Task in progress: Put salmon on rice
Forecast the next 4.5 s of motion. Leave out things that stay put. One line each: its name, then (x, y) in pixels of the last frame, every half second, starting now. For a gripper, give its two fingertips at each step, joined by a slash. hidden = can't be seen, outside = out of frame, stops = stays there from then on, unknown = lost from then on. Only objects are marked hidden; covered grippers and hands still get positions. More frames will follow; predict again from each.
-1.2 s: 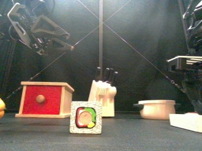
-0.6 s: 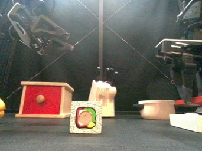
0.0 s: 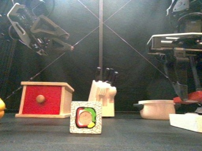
red salmon slice: (191, 98) (188, 101) (188, 103) (189, 105) (189, 107) (188, 108) (188, 109) stops
right gripper: (185, 101)/(199, 99) (181, 103)/(196, 101) (181, 106)/(197, 103) (182, 108)/(197, 105) (182, 110)/(198, 107) (182, 111)/(198, 108) (179, 111)/(200, 108) (176, 106)/(201, 105) (178, 99)/(201, 99) (180, 98)/(200, 99)

